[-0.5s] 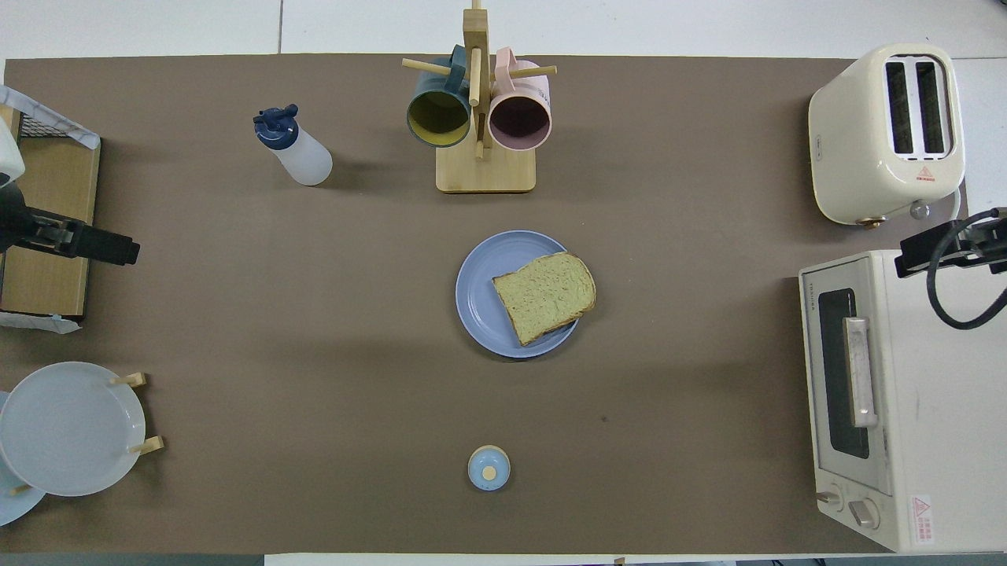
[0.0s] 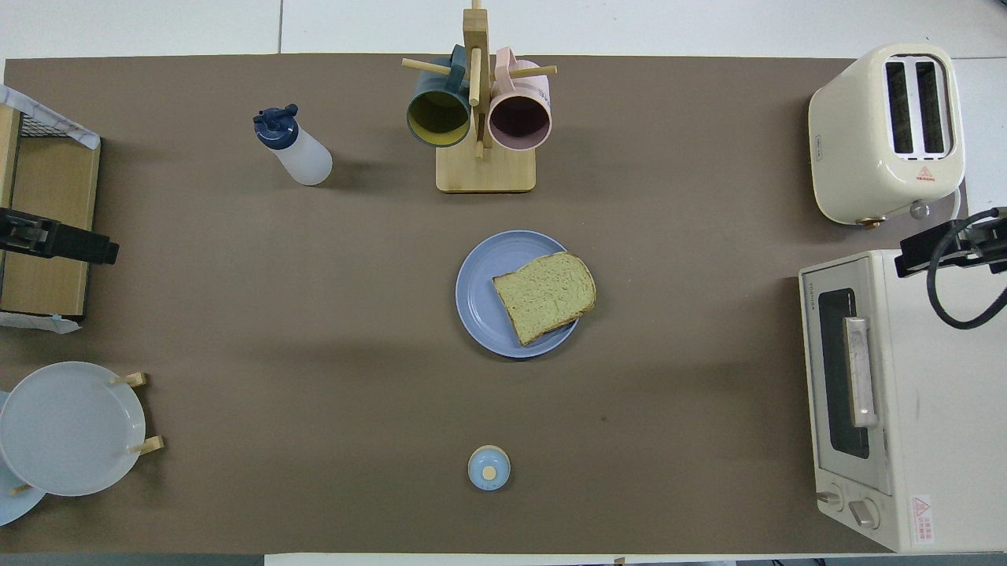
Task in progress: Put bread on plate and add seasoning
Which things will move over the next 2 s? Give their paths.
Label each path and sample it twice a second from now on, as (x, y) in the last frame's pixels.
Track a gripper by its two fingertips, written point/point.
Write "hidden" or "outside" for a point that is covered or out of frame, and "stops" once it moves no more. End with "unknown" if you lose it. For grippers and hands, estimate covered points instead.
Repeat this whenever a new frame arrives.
robot's left gripper: (104, 250)/(23, 235) (102, 260)/(16, 251) (64, 295)/outside (86, 279)/outside (75, 270)/outside

